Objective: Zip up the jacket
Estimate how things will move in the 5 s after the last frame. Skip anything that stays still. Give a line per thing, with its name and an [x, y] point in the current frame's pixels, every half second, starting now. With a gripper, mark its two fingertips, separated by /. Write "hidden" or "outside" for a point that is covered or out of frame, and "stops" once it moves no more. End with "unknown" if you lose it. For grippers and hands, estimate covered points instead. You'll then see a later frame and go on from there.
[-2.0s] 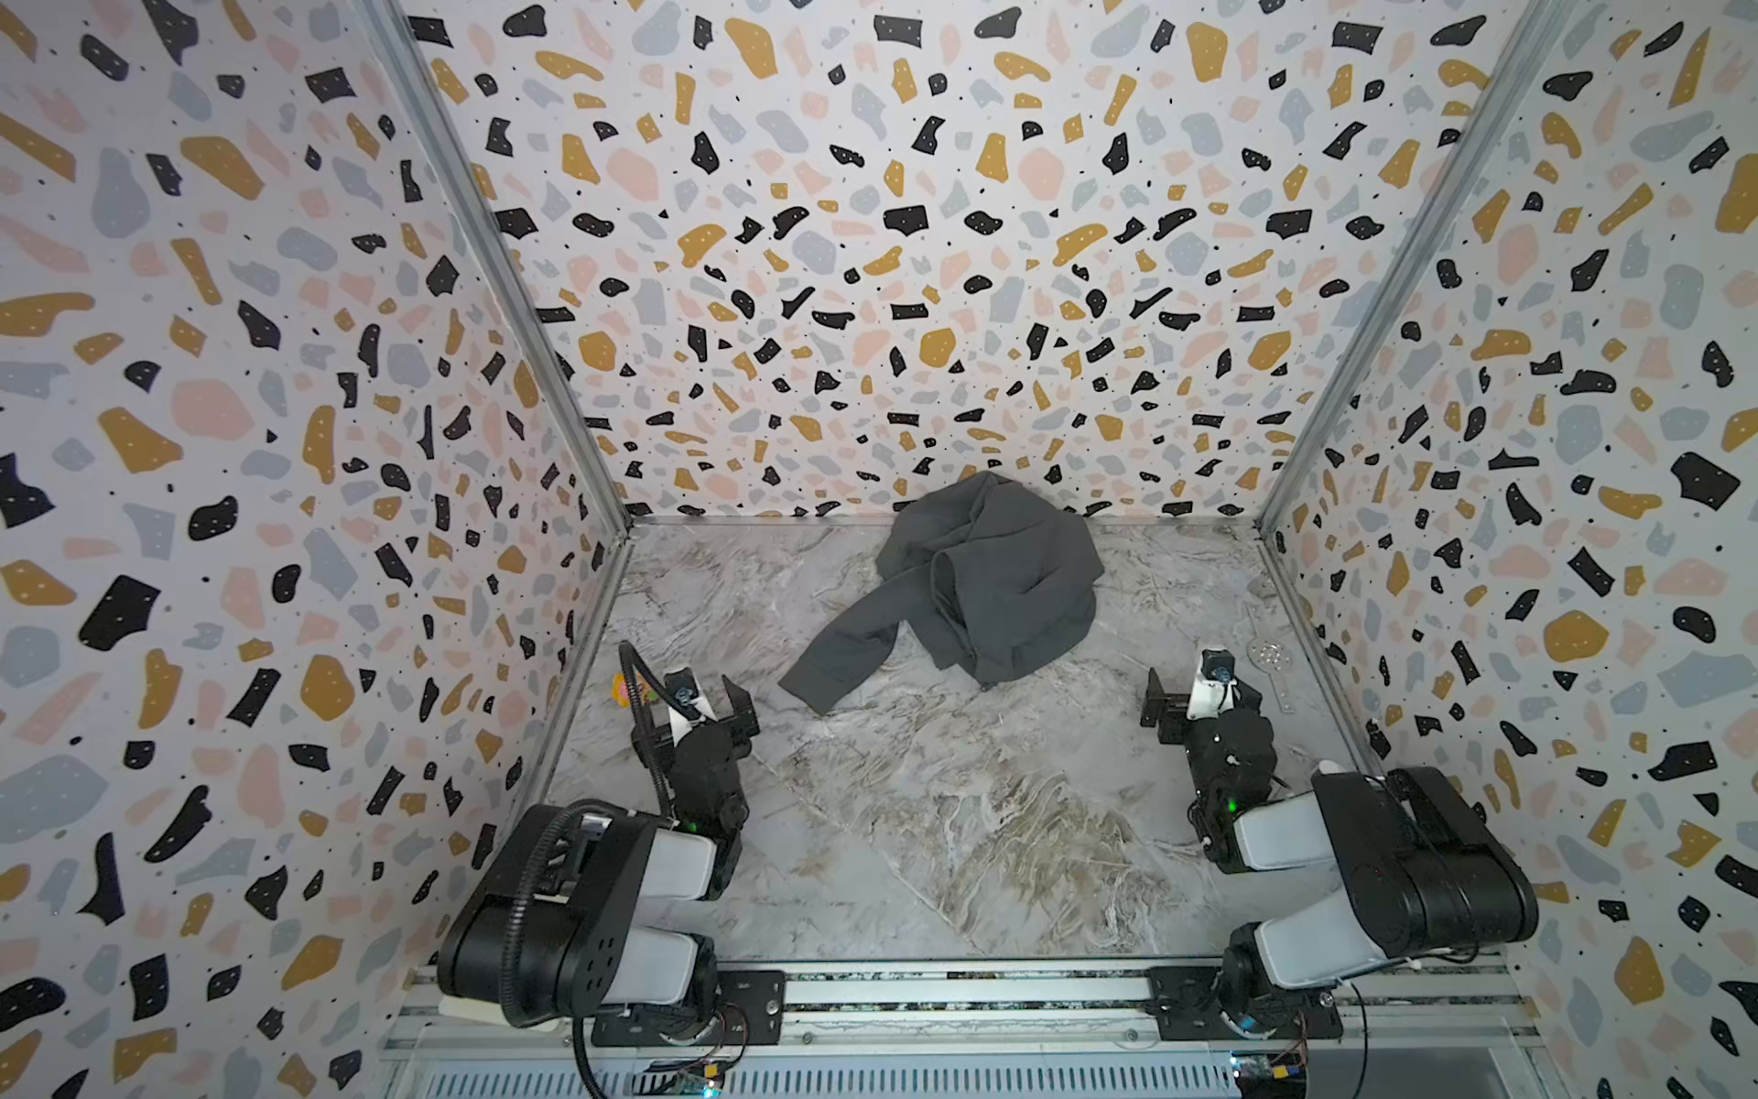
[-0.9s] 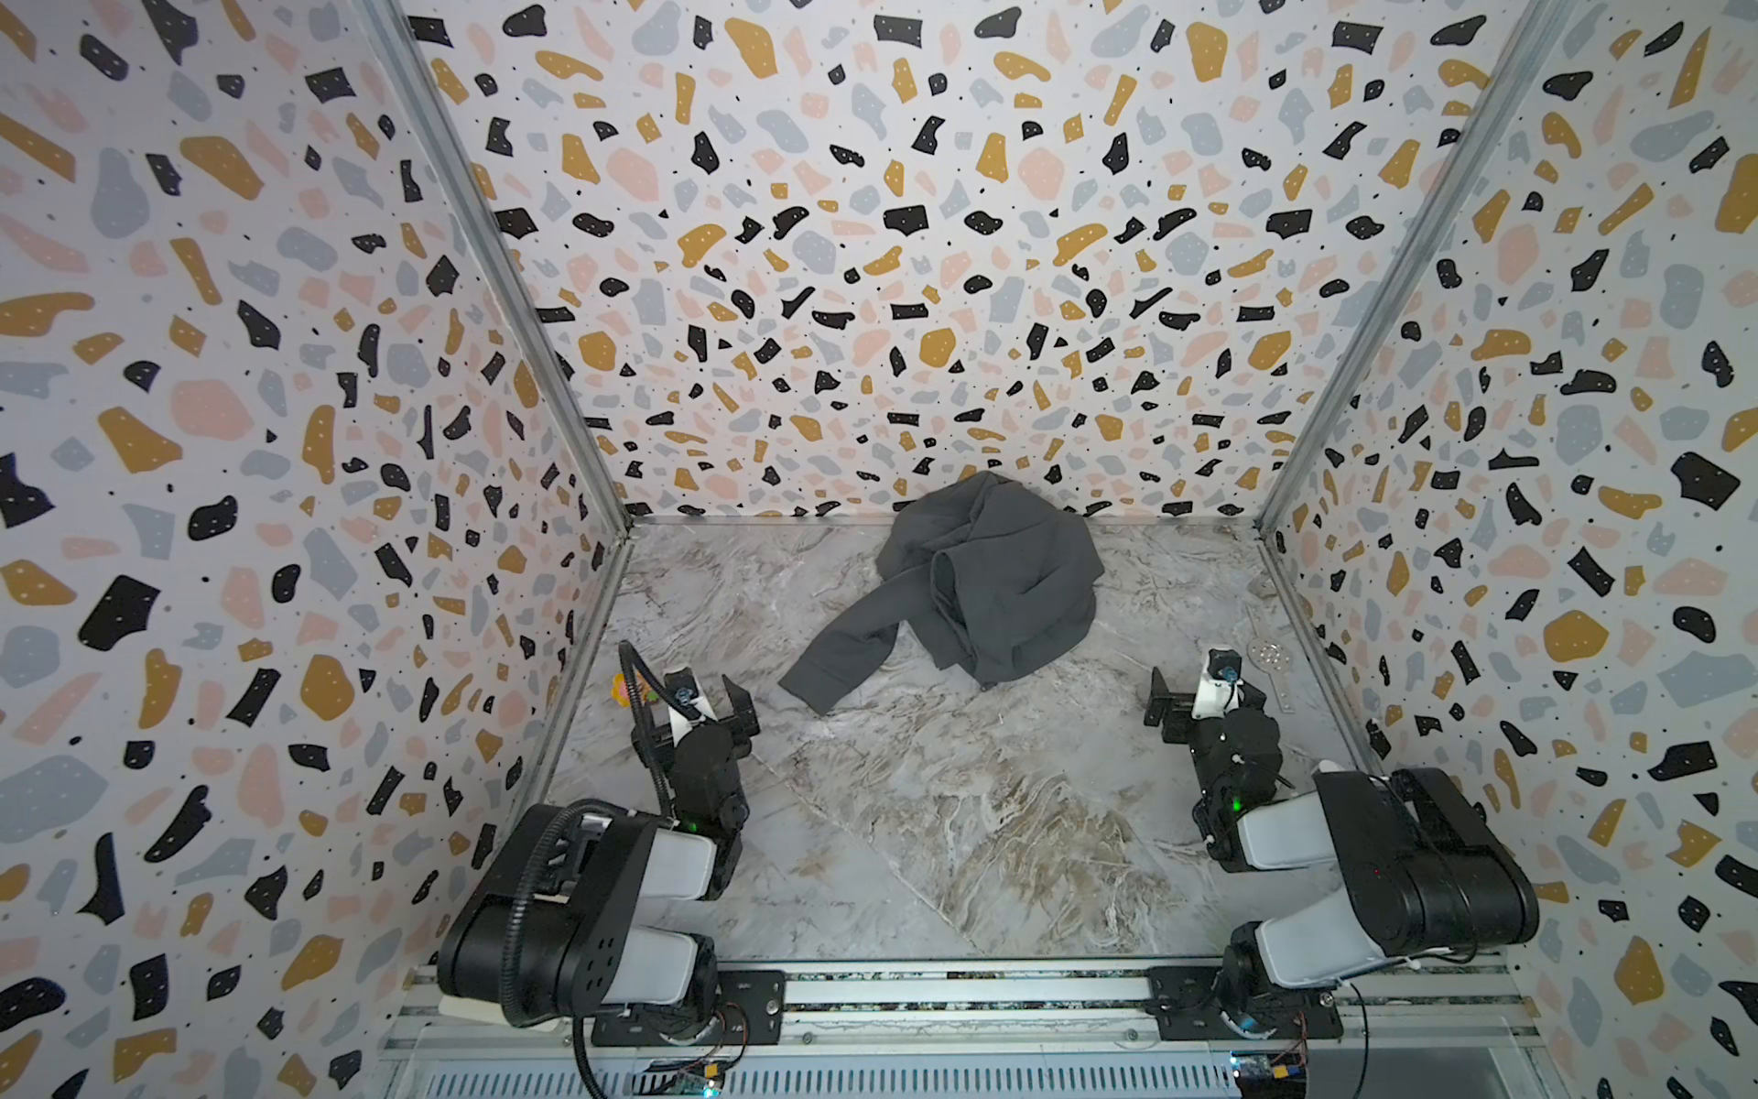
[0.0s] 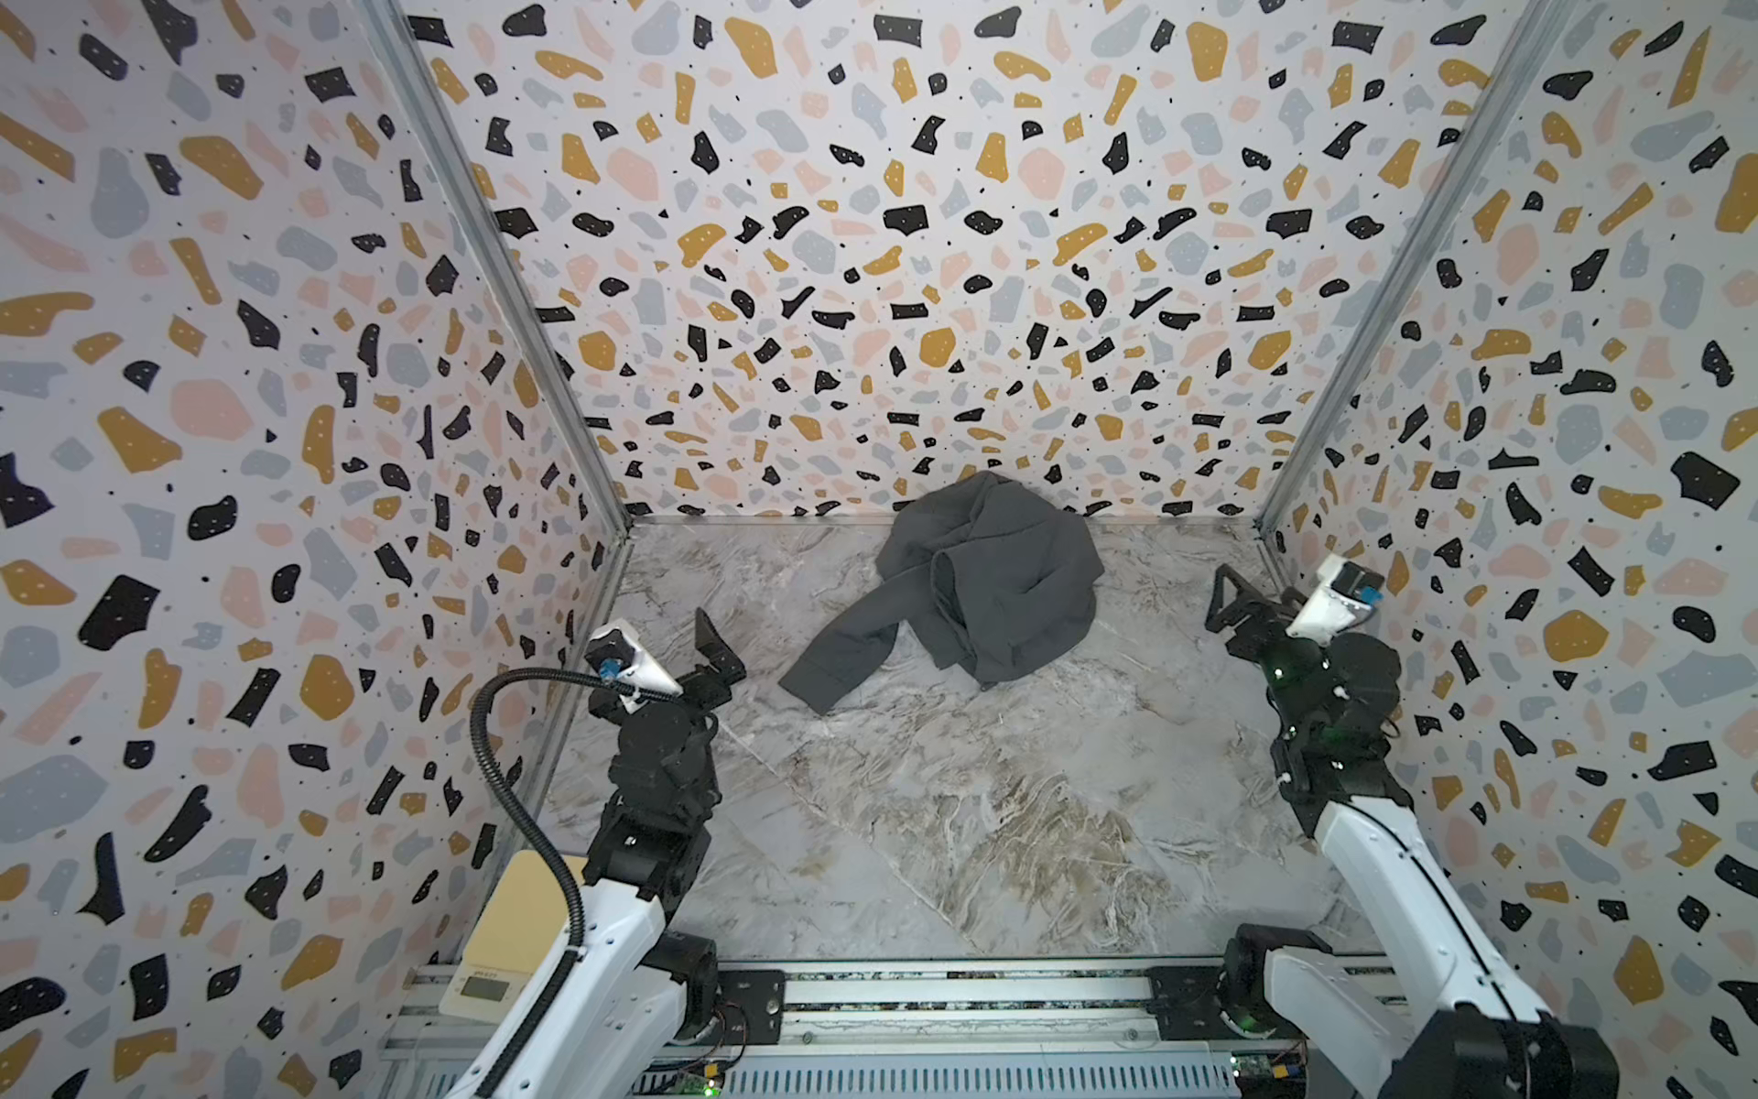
dark grey jacket: [972, 582] [972, 582] [972, 582] [972, 582] [944, 587] [1041, 660] [1151, 708] [1126, 673] [1114, 675] [1037, 700] [923, 764]
robot's left gripper: [625, 649]/[700, 613] [651, 688]/[723, 656] [658, 720]/[728, 687] [667, 724]/[736, 692] [662, 713]/[729, 682] [641, 679]/[715, 653] [661, 676]/[735, 651] [711, 683]/[771, 654] [790, 730]/[844, 700] [772, 739]/[825, 703] [762, 750]/[817, 713]
robot's right gripper: [1215, 568]/[1273, 589] [966, 606]/[1020, 596] [919, 638]/[976, 620] [976, 614]/[976, 614] [1013, 487]/[1015, 486] [1175, 336]/[1178, 335] [1037, 410]/[1051, 407] [1033, 499]/[1103, 490] [1085, 687]/[1144, 692] [963, 730]/[969, 729] [875, 761]/[912, 748]

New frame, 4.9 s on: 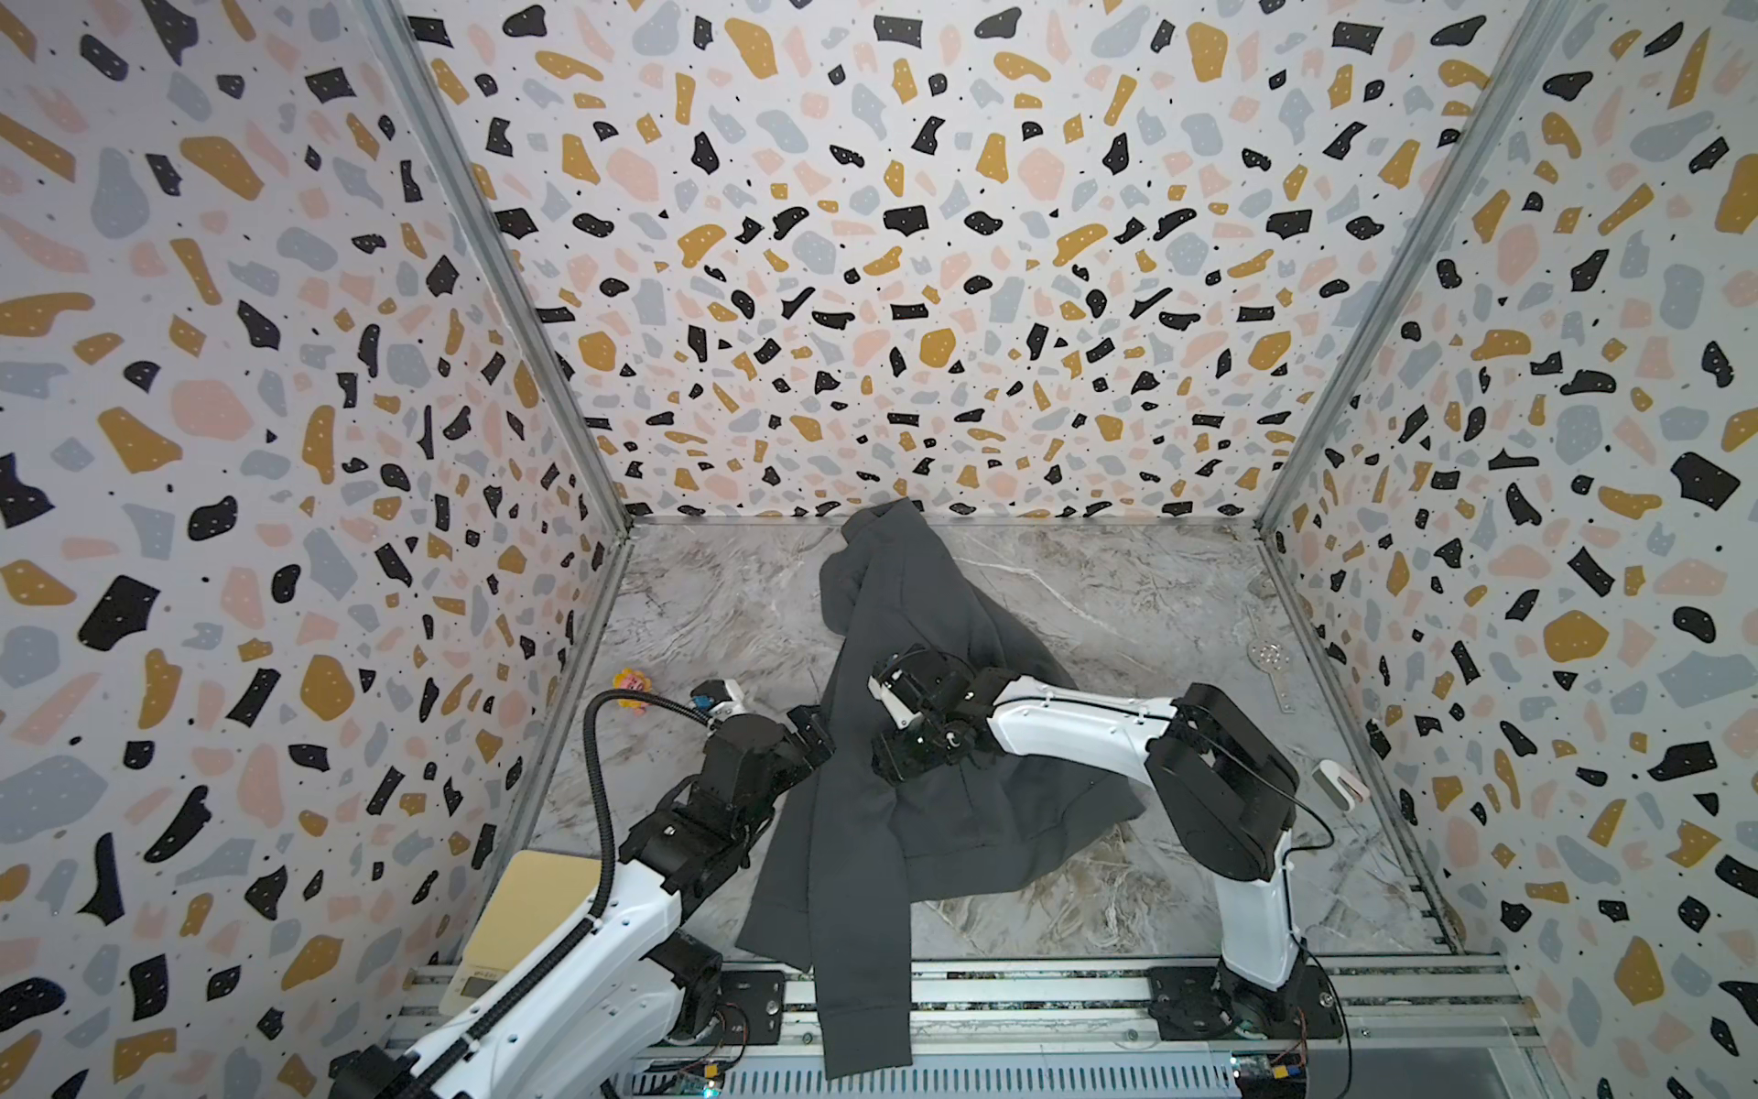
dark grey jacket: [923, 764] [923, 767] [919, 757] [930, 718] [953, 709] [967, 718] stops
robot's left gripper: [764, 747]/[819, 710] [748, 767]/[804, 727] [724, 771]/[781, 729] [729, 772]/[787, 732] [744, 768]/[800, 727] [758, 768]/[811, 728] stops
robot's right gripper: [874, 766]/[906, 754] [824, 851]/[875, 824] [839, 839]/[840, 838] [997, 600]/[999, 600] [1139, 620]/[1140, 621] [1144, 611]/[1190, 627] [1089, 714]/[1103, 719] [1126, 728]/[1126, 728] [1101, 707]/[1147, 716] [1094, 741]/[1118, 741] [1157, 714]/[1161, 714]

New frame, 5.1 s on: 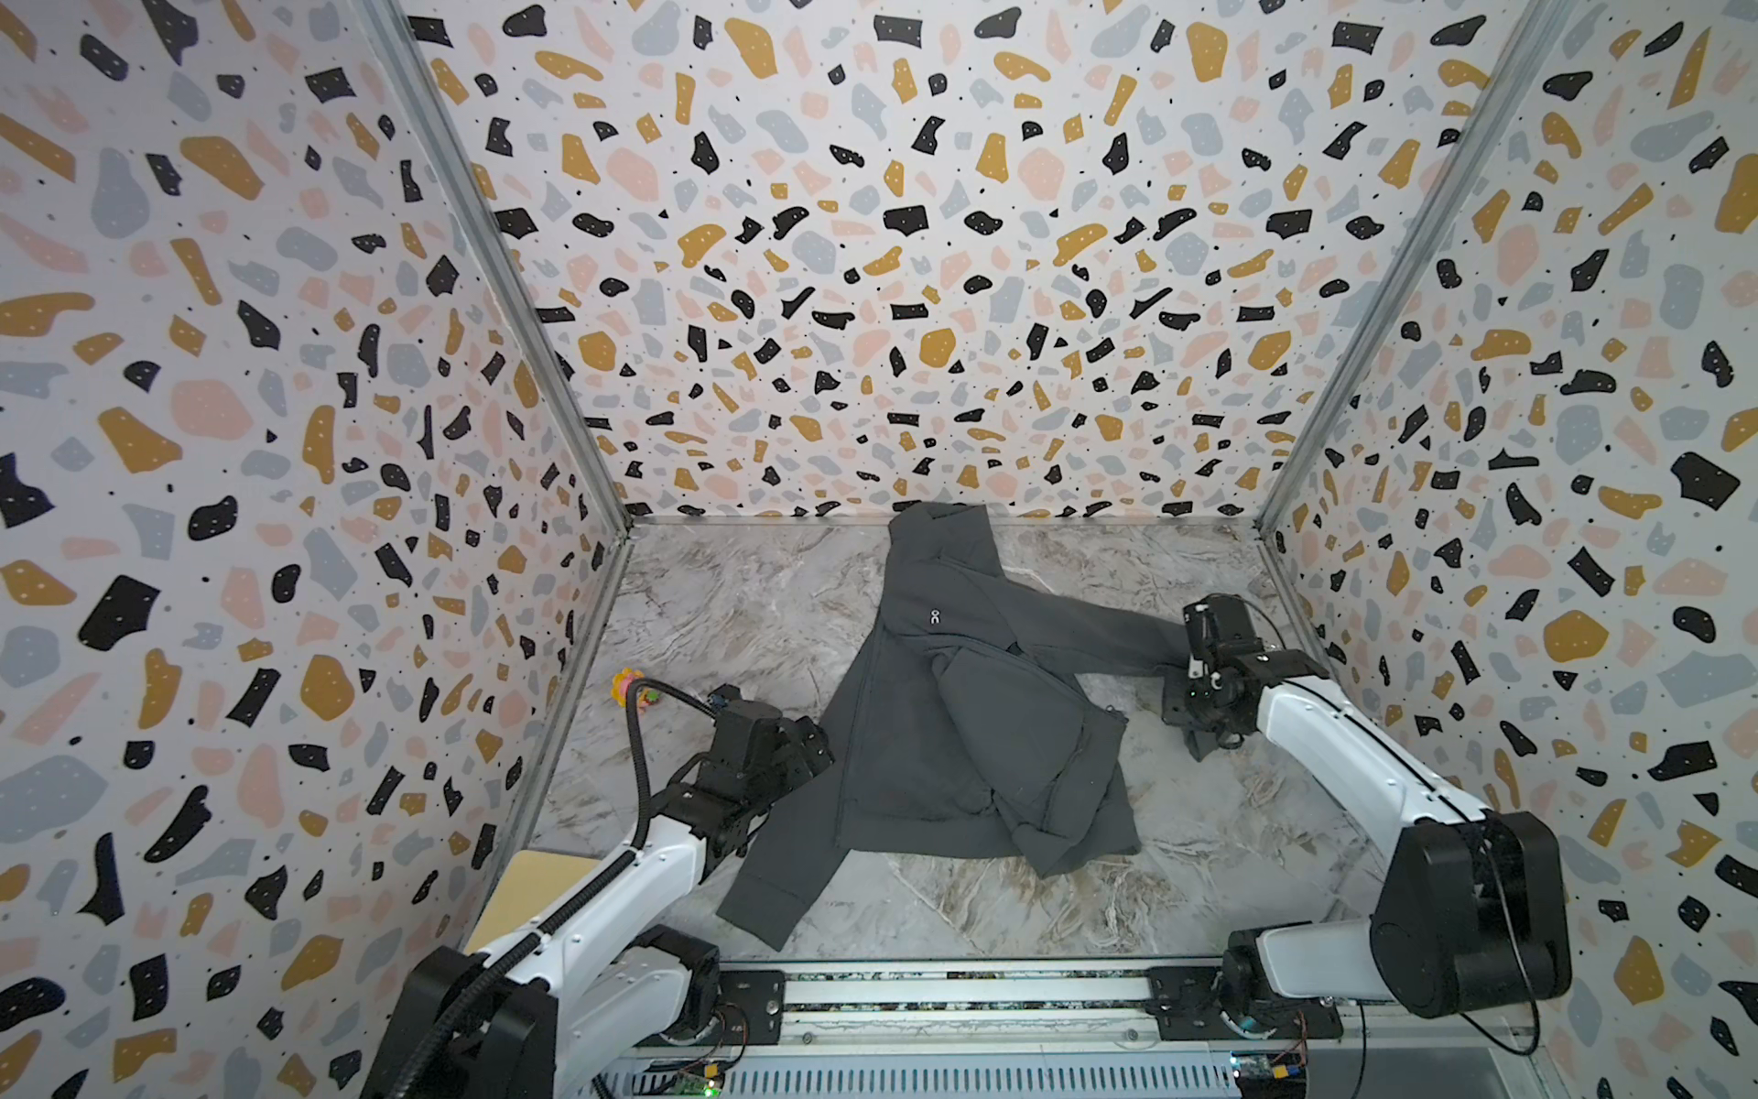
dark grey jacket: [978, 720] [983, 720] [983, 720] [983, 720] [945, 734] [939, 756] stops
robot's left gripper: [766, 768]/[822, 733] [766, 767]/[822, 732] [767, 764]/[823, 729] [769, 763]/[824, 728] [789, 759]/[839, 727] [797, 764]/[845, 732] [809, 767]/[854, 740] stops
robot's right gripper: [1188, 708]/[1194, 710] [1134, 703]/[1176, 723] [1098, 738]/[1127, 765] [1089, 732]/[1092, 734] [995, 741]/[997, 741] [1000, 769]/[1037, 765] [1023, 756]/[1052, 769] [1020, 766]/[1043, 782] [1015, 766]/[1033, 779] [1013, 766]/[1035, 783] [1016, 768]/[1023, 773]

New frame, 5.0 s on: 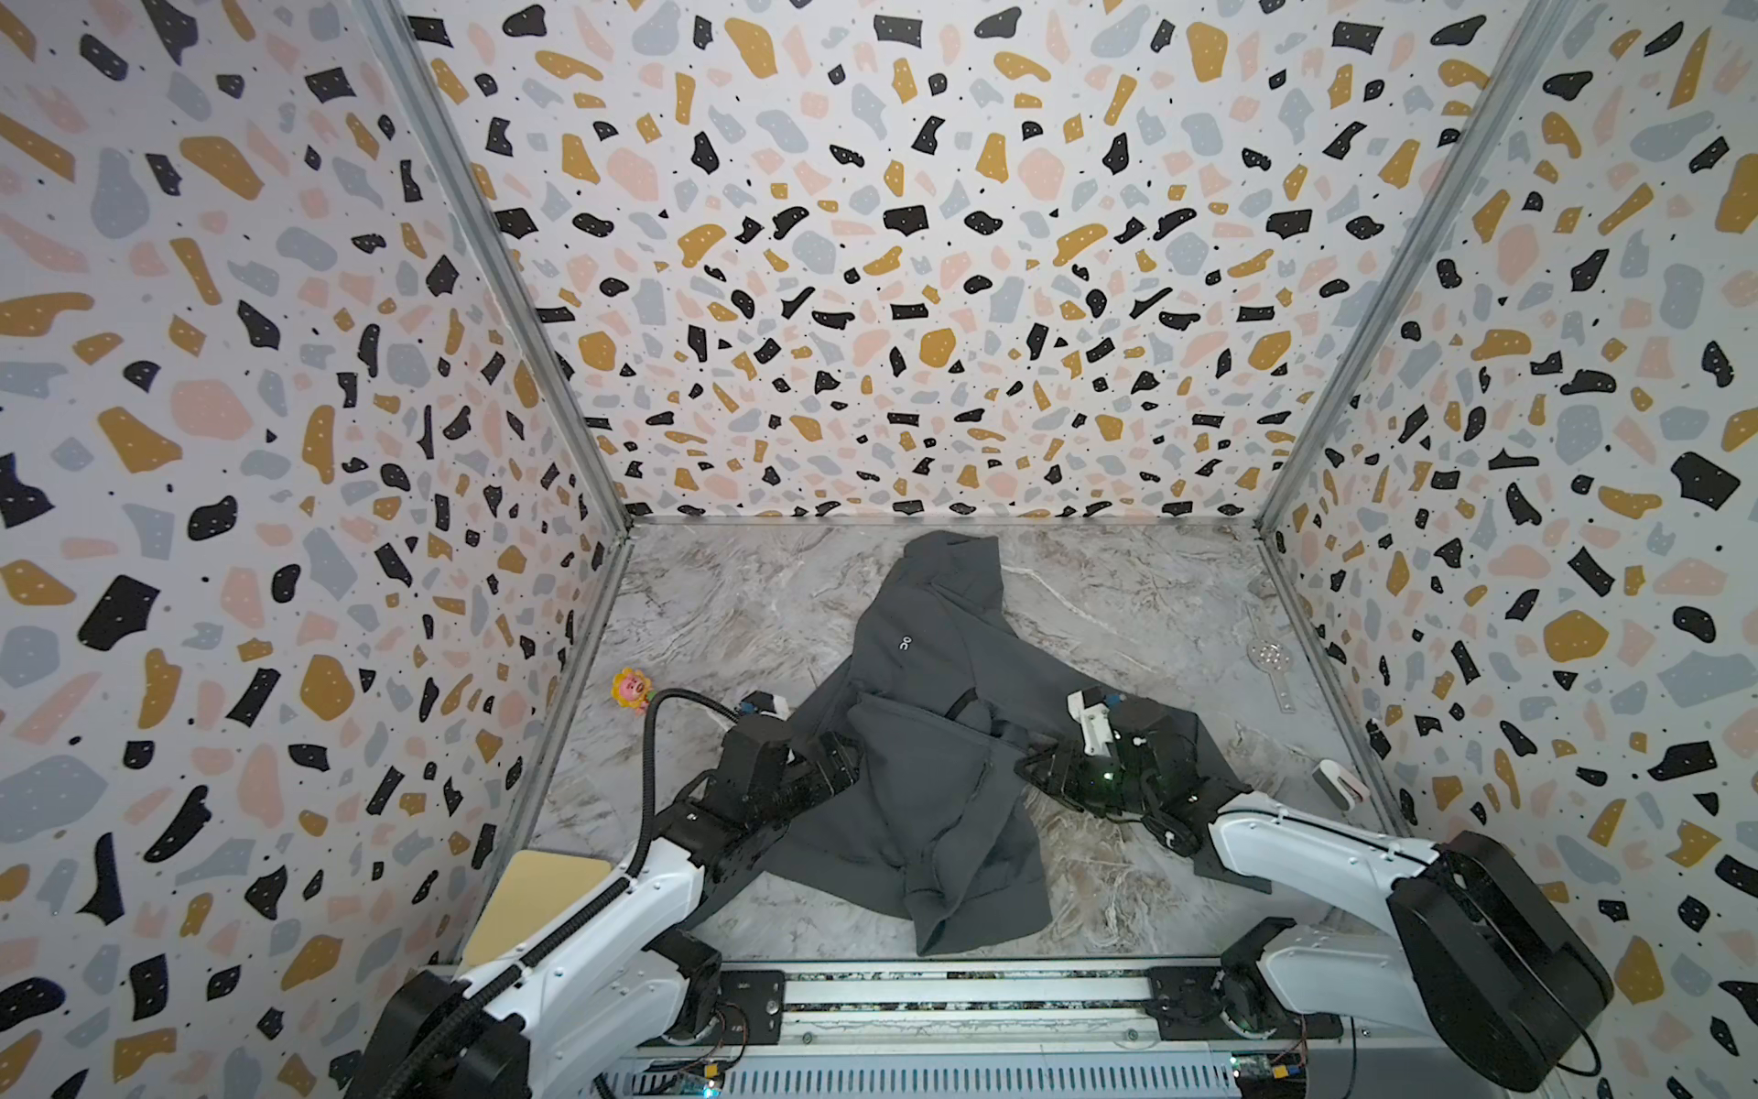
dark grey jacket: [939, 756] [921, 780] [922, 777] [954, 733] [986, 690] stops
robot's left gripper: [815, 775]/[861, 747] [827, 760]/[866, 733] [838, 774]/[855, 758] [878, 751]/[899, 731] [887, 720]/[917, 696] [870, 736]/[905, 710] [864, 748]/[903, 721] stops
robot's right gripper: [1016, 768]/[1023, 773] [911, 768]/[912, 767] [897, 842]/[898, 841] [1074, 696]/[1075, 696] [1053, 662]/[1067, 660] [1074, 687]/[1106, 689] [1080, 672]/[1103, 683] [1079, 667]/[1100, 680] [1072, 670]/[1094, 684] [1054, 657]/[1060, 661] [978, 703]/[978, 703]

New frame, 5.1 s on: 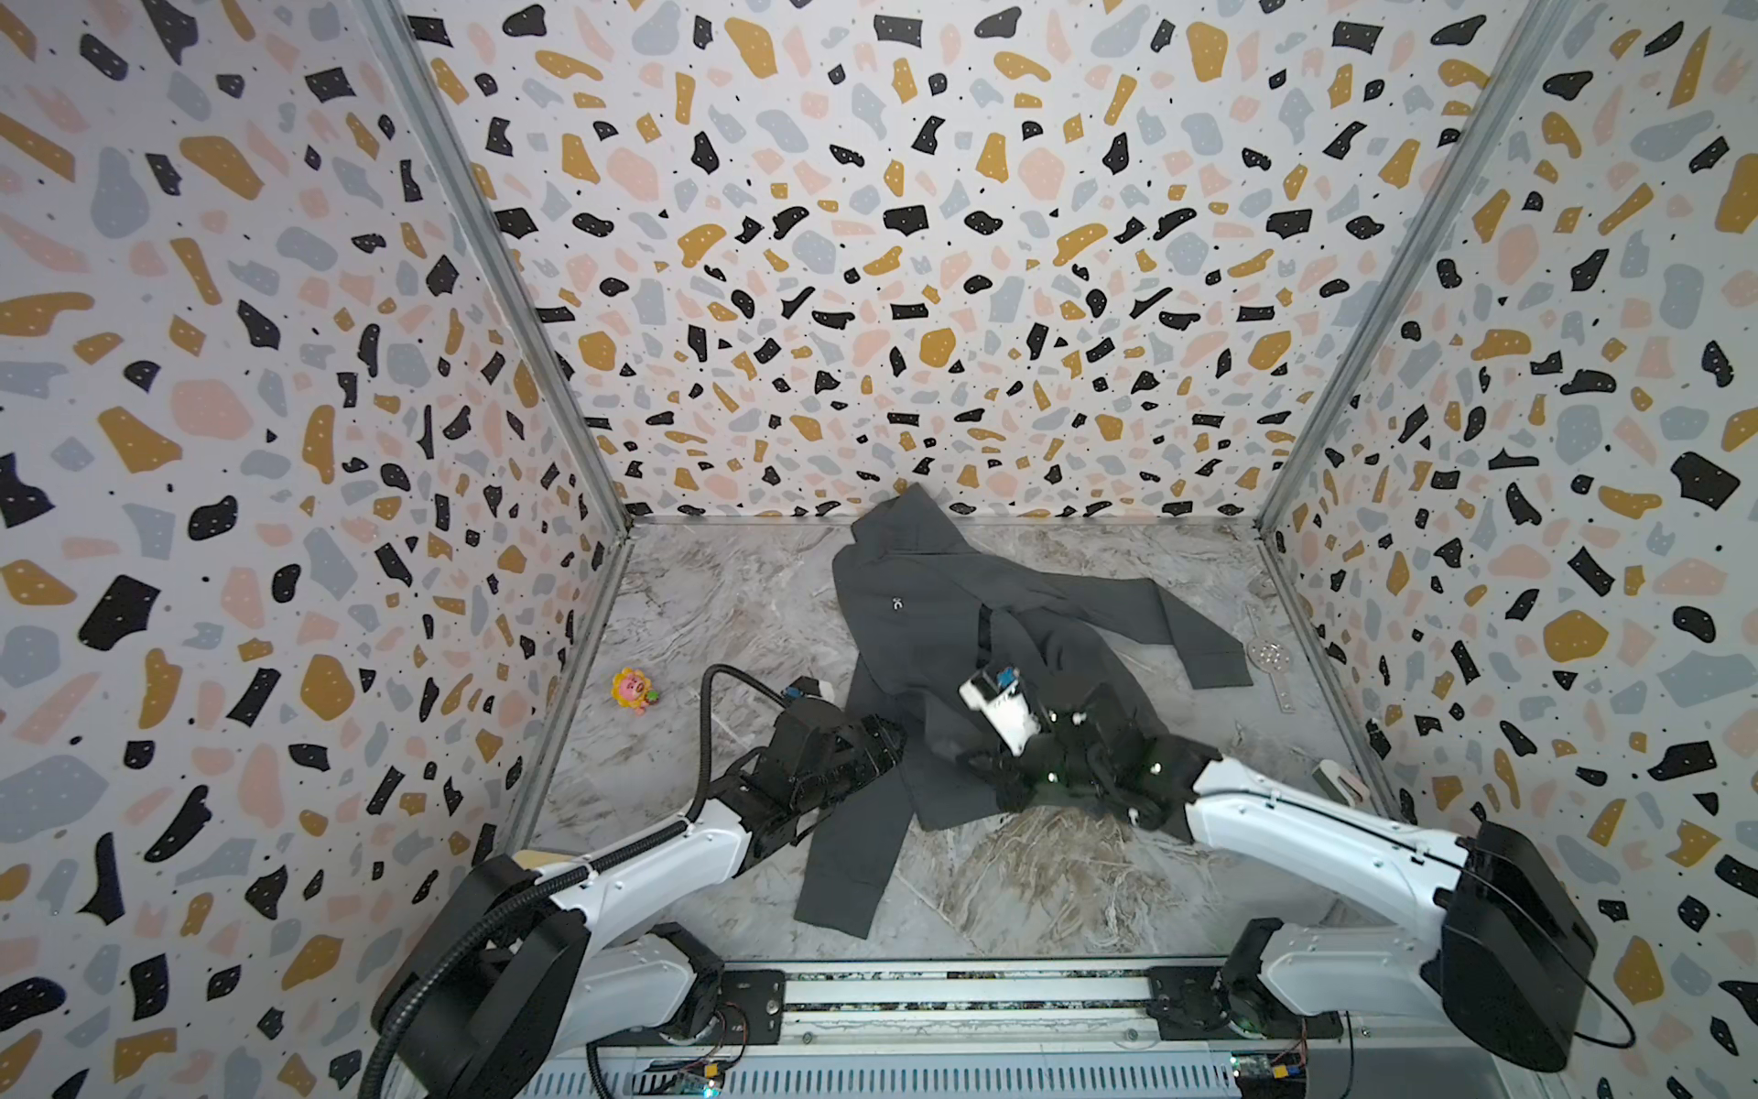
robot's left gripper: [867, 759]/[906, 732] [851, 797]/[886, 768] [878, 818]/[910, 794] [901, 831]/[926, 815] [896, 832]/[913, 820] [870, 820]/[897, 804] [823, 816]/[869, 791] [806, 824]/[862, 796] stops
robot's right gripper: [962, 764]/[962, 763] [971, 836]/[995, 819] [943, 822]/[967, 817] [940, 850]/[958, 849] [900, 897]/[939, 892] [915, 876]/[963, 870] [912, 862]/[958, 855] [914, 853]/[961, 846] [921, 862]/[964, 855] stops

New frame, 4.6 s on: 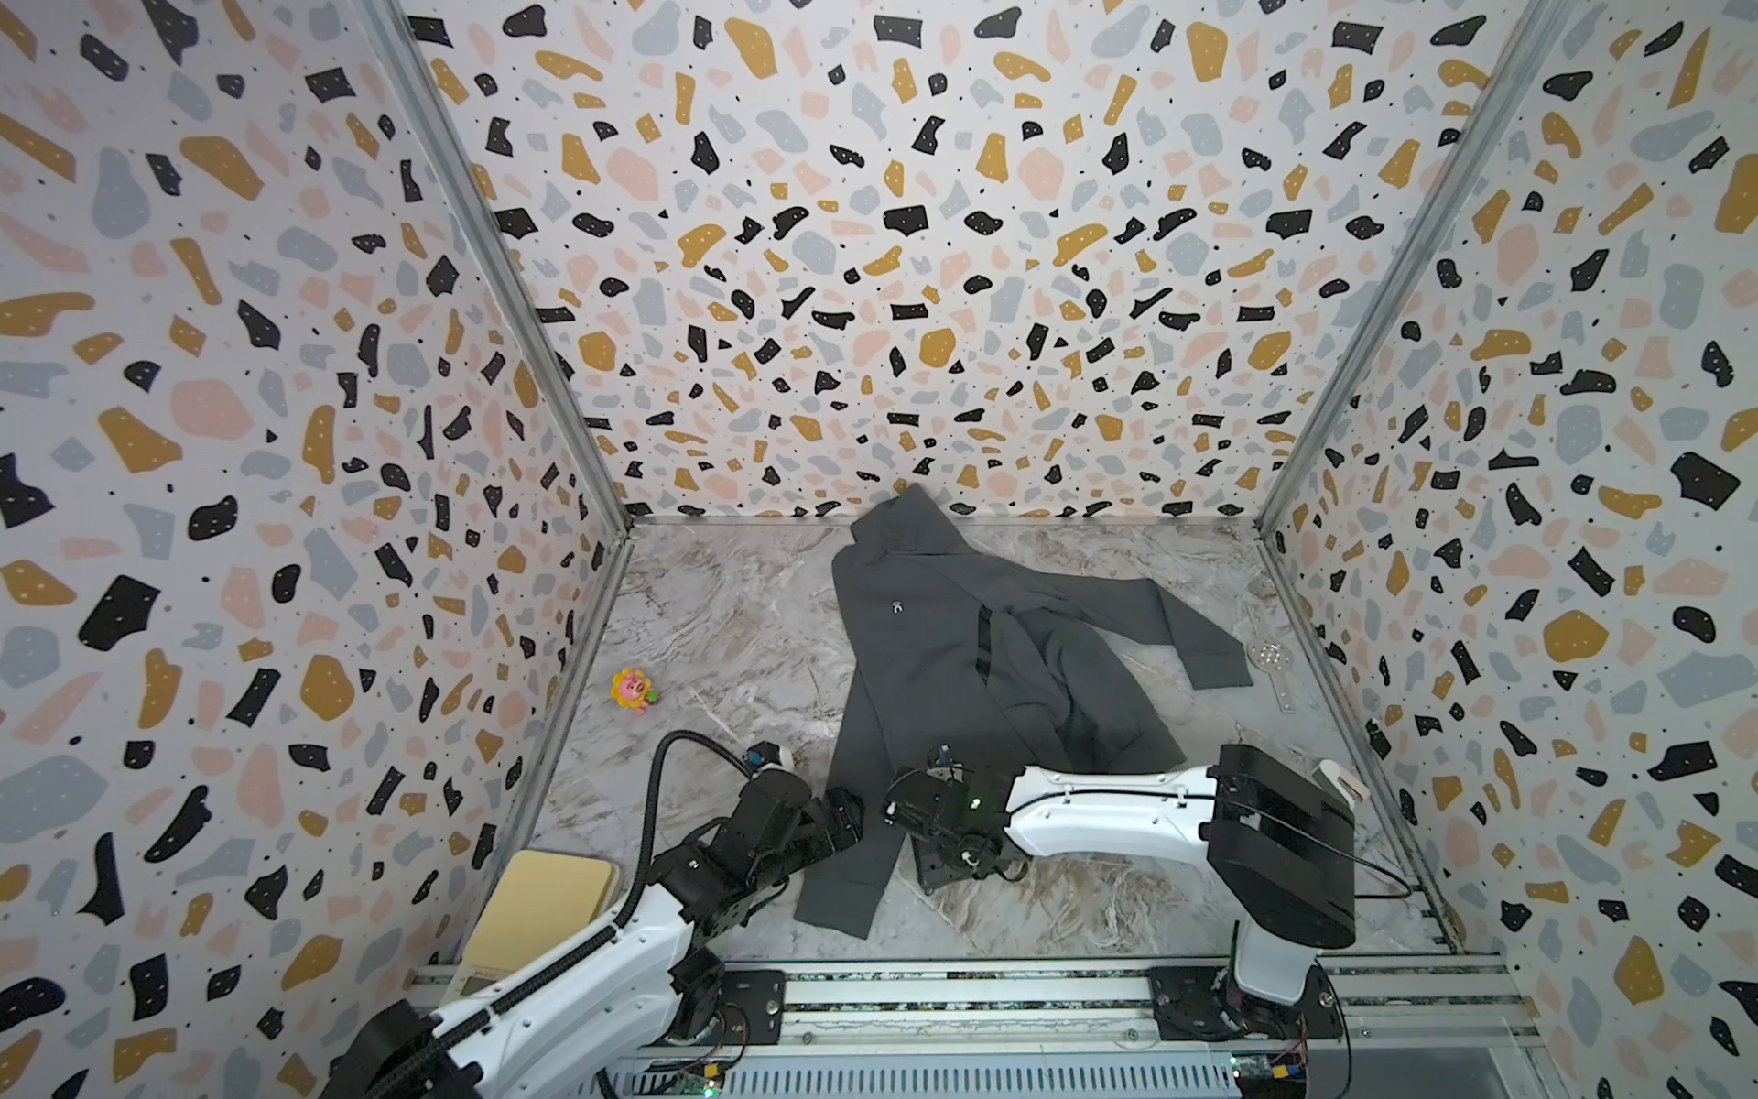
robot's left gripper: [804, 829]/[861, 803] [804, 829]/[860, 801] [802, 831]/[858, 803] [806, 822]/[860, 793] [863, 785]/[892, 759] [913, 786]/[937, 768] [953, 776]/[972, 766] [972, 781]/[973, 781] stops
robot's right gripper: [927, 864]/[970, 857] [932, 869]/[975, 860] [934, 868]/[948, 865] [948, 849]/[950, 848] [965, 824]/[967, 823] [963, 806]/[965, 806] [972, 806]/[974, 806] stops

